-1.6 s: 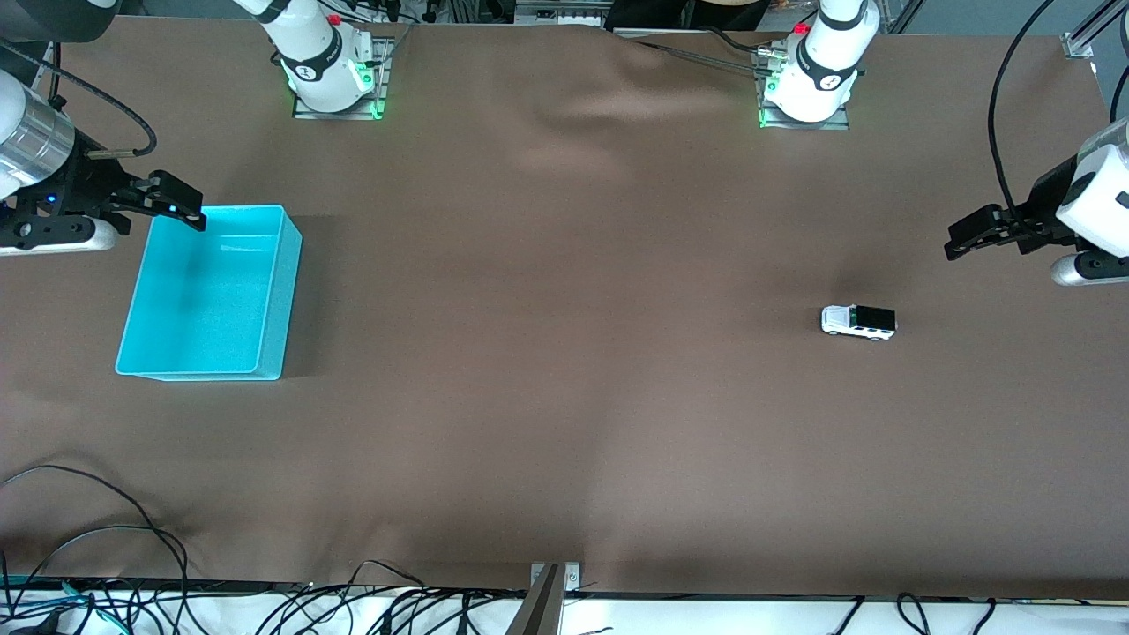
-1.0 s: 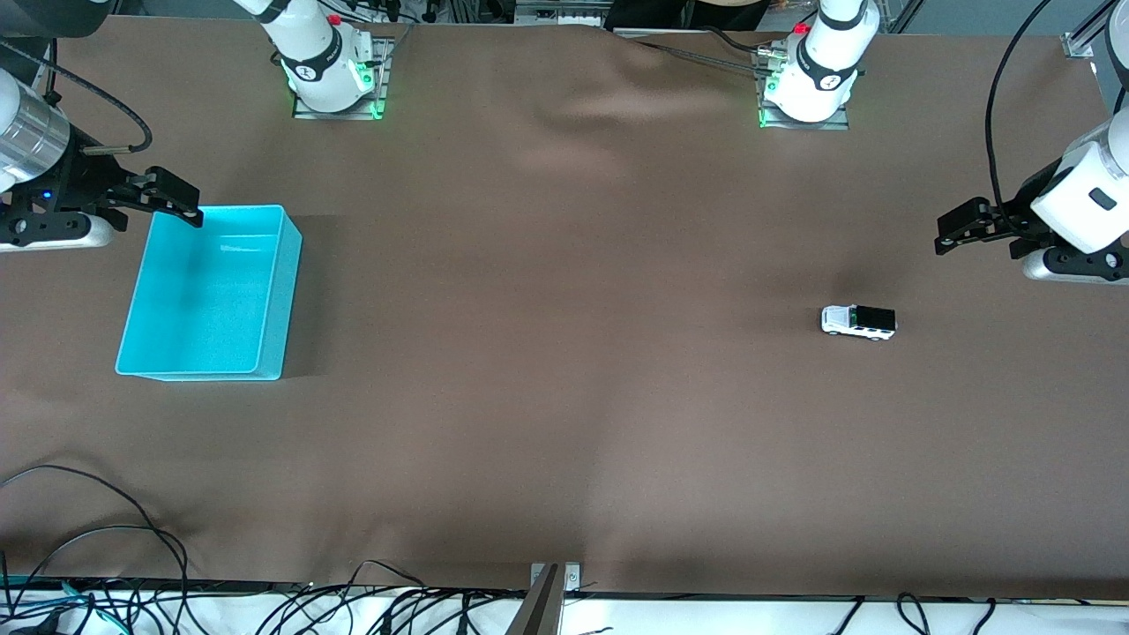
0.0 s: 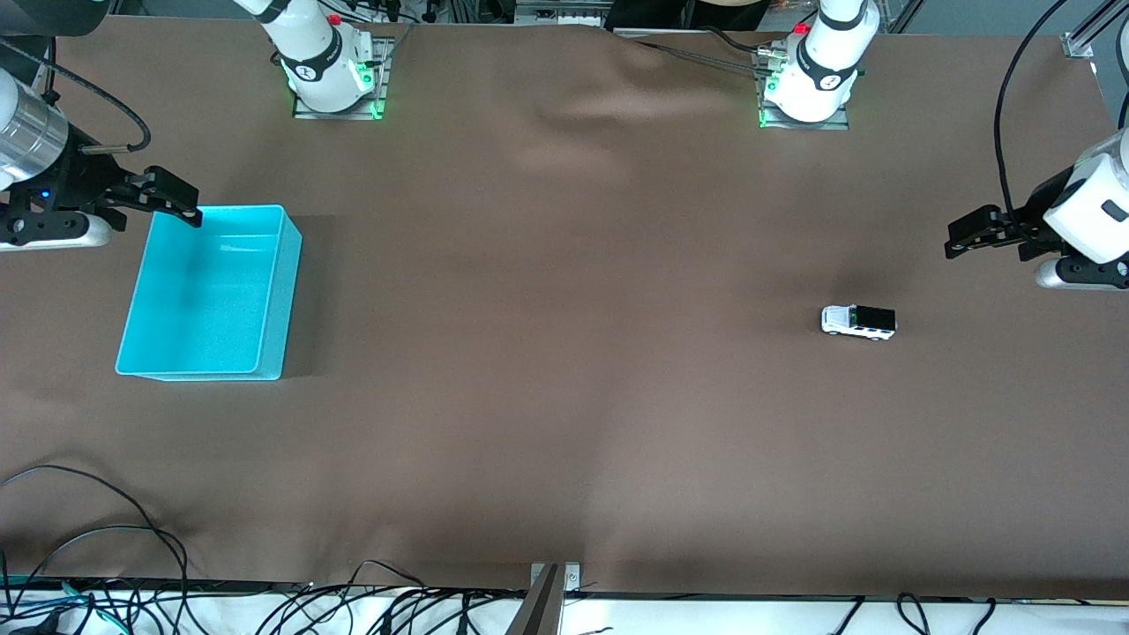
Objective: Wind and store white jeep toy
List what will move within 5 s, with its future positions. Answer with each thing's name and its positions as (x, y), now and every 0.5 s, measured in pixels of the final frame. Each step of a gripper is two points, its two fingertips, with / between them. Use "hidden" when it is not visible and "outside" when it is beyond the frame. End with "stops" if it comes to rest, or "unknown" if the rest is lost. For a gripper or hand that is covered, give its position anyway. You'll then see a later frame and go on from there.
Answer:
white toy jeep with black roof: (859, 321) (859, 321) (859, 321) (859, 321) (859, 321) (859, 321) (859, 321) (859, 321) (859, 321) (837, 321) (806, 319)
robot's left gripper: (950, 251)/(1018, 254) (945, 261)/(1008, 254) (924, 289)/(971, 253) (907, 320)/(926, 268) (897, 336)/(902, 288) (885, 341)/(887, 296) (881, 343)/(880, 298) (872, 341)/(871, 298) (865, 332)/(864, 308) (848, 336)/(847, 312) (806, 329)/(806, 305)

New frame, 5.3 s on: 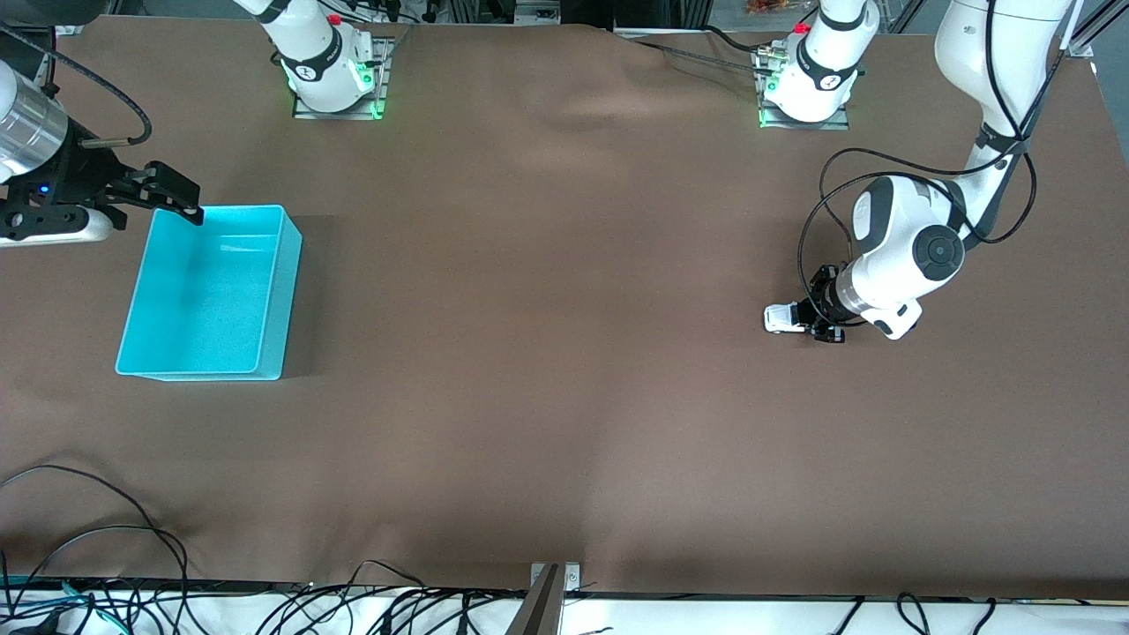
white toy jeep with black roof: (801, 319) (817, 320) (842, 322) (878, 322) (903, 321) (886, 319) (839, 318) (750, 318) (660, 319) (561, 320) (450, 322)
robot's left gripper: (807, 329)/(805, 306) (816, 330)/(814, 307) (850, 332)/(847, 308) (889, 331)/(887, 308) (920, 331)/(918, 308) (958, 340)/(953, 296) (1010, 339)/(1015, 291) (1048, 343)/(1085, 301) (1067, 317)/outside (980, 313)/(1052, 306) (956, 302)/(1027, 299)

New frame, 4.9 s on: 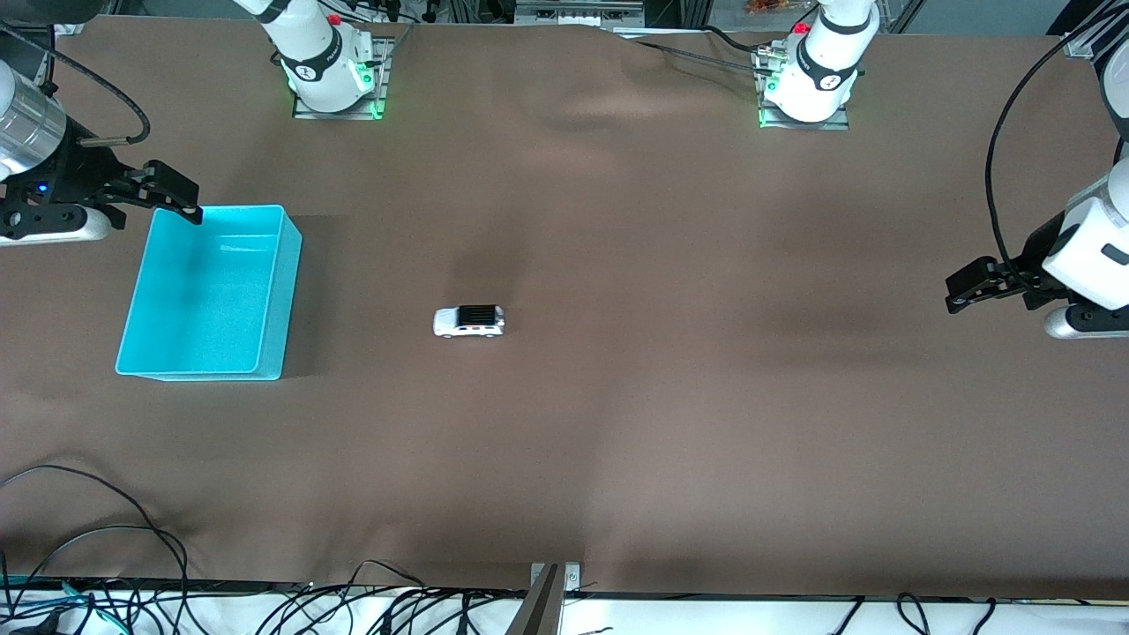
white toy jeep with black roof: (469, 321) (374, 324) (326, 325) stops
robot's left gripper: (952, 305)/(1024, 302) (1000, 288)/(1072, 284) (995, 284)/(1066, 281) stops

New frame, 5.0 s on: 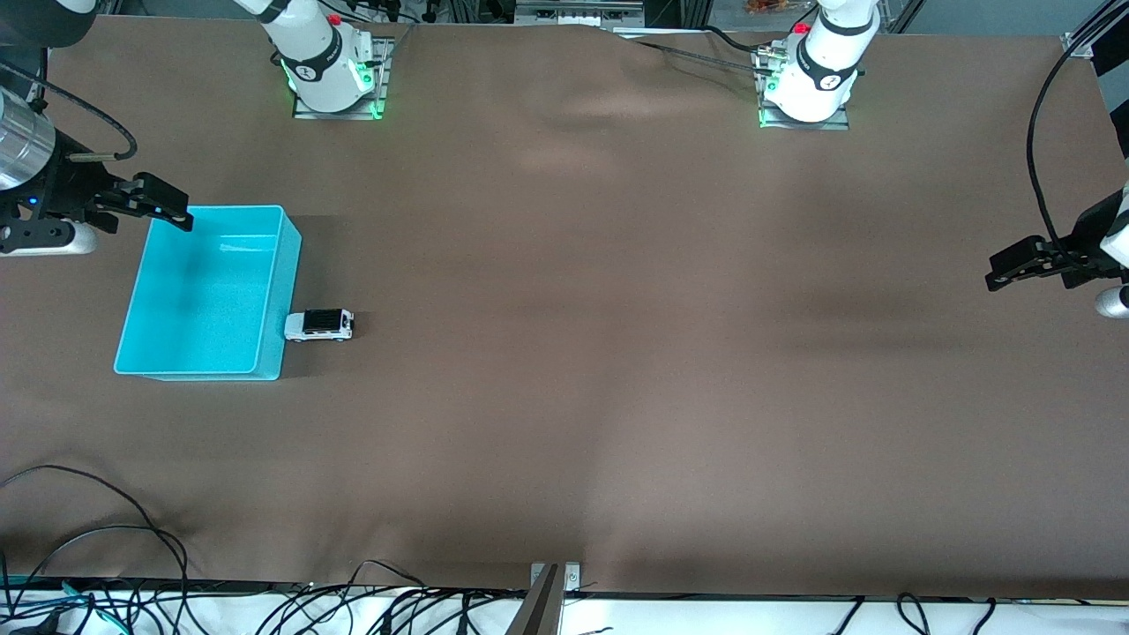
robot's right gripper: (119, 226)/(187, 224) (161, 240)/(223, 237) (215, 255)/(270, 259) (264, 263)/(312, 279) (298, 275)/(329, 306) (307, 281)/(324, 320) (311, 294)/(321, 334) (320, 300)/(325, 340) (319, 299)/(324, 340) (320, 306)/(321, 338) (321, 313)/(320, 335)

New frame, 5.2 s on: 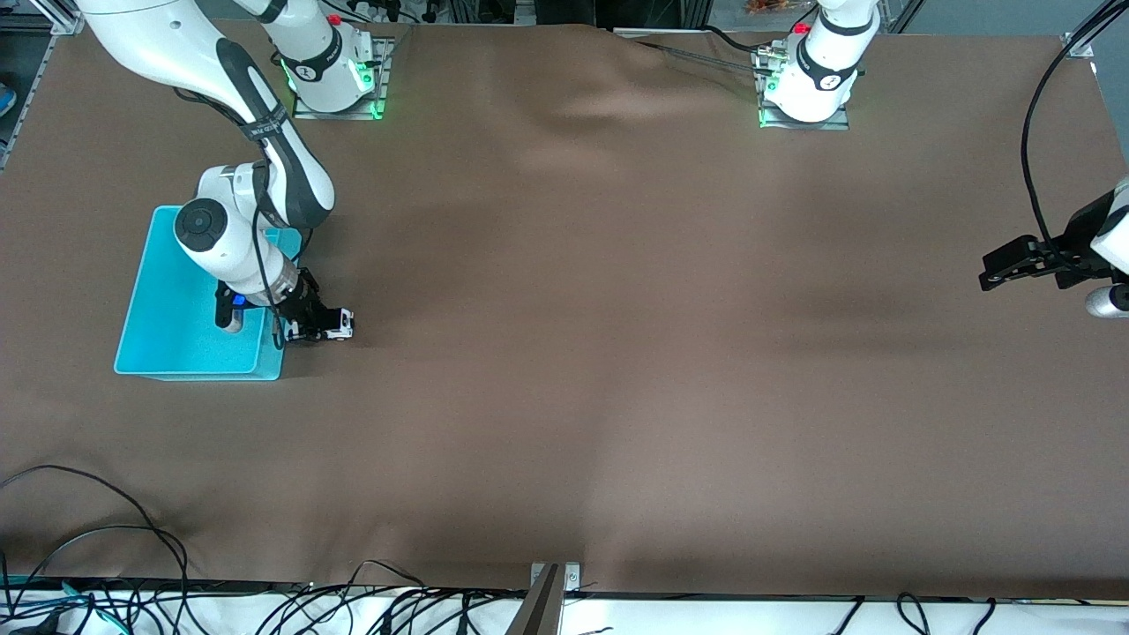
white toy jeep with black roof: (319, 325) (319, 325) (309, 321) (272, 312) (230, 295) (207, 276) (208, 266) (220, 274) stops
robot's right gripper: (321, 313)/(321, 335) (321, 313)/(321, 336) (307, 306)/(308, 331) (278, 292)/(282, 319) (210, 284)/(218, 310) (202, 255)/(226, 268) (191, 258)/(217, 263) (206, 266)/(230, 269) (210, 269)/(237, 273) (185, 255)/(230, 263) (161, 248)/(208, 264)

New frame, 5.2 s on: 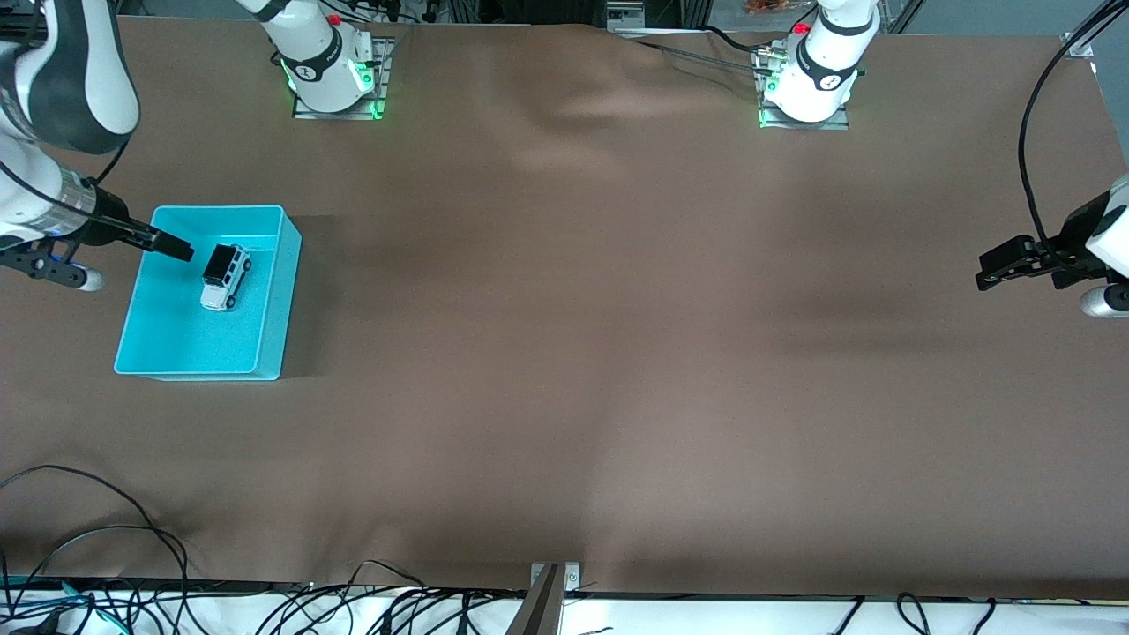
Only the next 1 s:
robot's right gripper: (138, 238)/(188, 254) (118, 213)/(178, 227) (134, 213)/(199, 219)

